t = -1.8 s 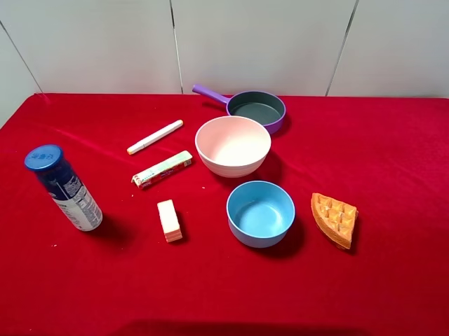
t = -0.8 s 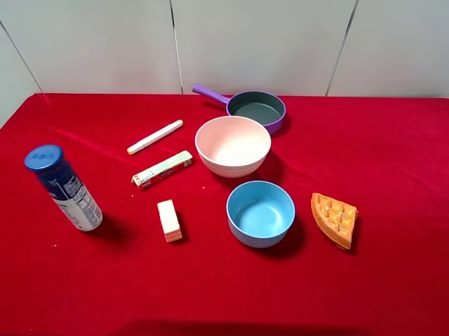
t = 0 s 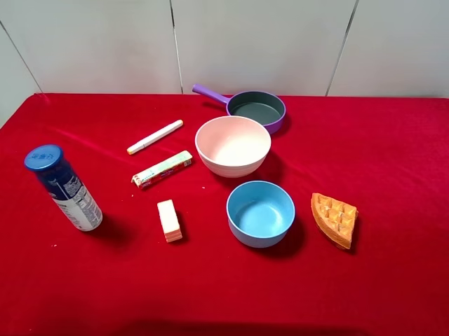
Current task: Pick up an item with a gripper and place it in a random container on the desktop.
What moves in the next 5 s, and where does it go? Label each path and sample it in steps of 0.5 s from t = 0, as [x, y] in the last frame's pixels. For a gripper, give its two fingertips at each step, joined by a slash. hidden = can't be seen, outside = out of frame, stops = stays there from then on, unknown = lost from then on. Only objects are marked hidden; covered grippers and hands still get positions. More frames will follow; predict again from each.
blue and white bottle: [65, 188] [65, 188] [65, 188] [65, 188] [65, 188] [65, 188] [65, 188] [65, 189] [65, 189] [63, 186] [57, 175]
black robot gripper: outside [13, 144]/[0, 139] [32, 153]/[0, 144] [61, 163]/[1, 154] [85, 177]/[26, 169] [94, 187]/[38, 176] [91, 188]/[42, 178] [81, 187]/[49, 180] [79, 187]/[51, 181] [78, 184]/[50, 178] [74, 173]/[44, 167]

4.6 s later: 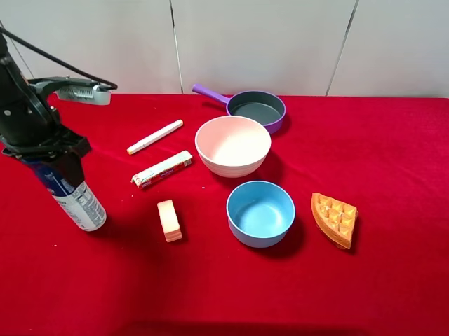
blue and white bottle: [63, 186] [56, 173] [59, 144] [75, 109] [109, 87] [148, 87] [188, 99] [215, 111] [219, 122] [222, 132] [226, 131]
black robot gripper: [78, 183]/[50, 177] [73, 170]/[43, 164] [77, 141]/[46, 136] [94, 107]/[62, 101] [126, 84]/[95, 79] [164, 83]/[134, 78] [202, 97]/[174, 89] [228, 109]/[202, 100] [231, 120]/[206, 111] [233, 130]/[211, 120] [236, 129]/[211, 118]

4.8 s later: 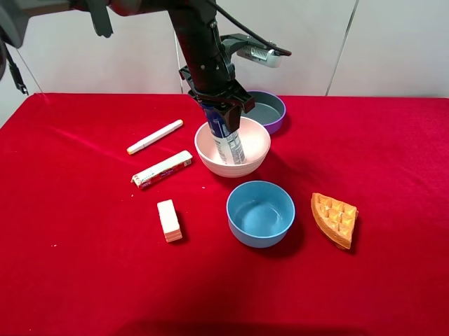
blue and white bottle: [223, 132] [232, 129] [238, 126] stops
black robot gripper: [234, 129]/[211, 119] [240, 130]/[210, 115] [245, 132]/[210, 113] [245, 120]/[207, 102] [240, 99]/[200, 80] [230, 70]/[185, 51] [219, 40]/[171, 21] [163, 60]/[105, 35] [89, 82]/[33, 42] [16, 113]/[2, 70] outside

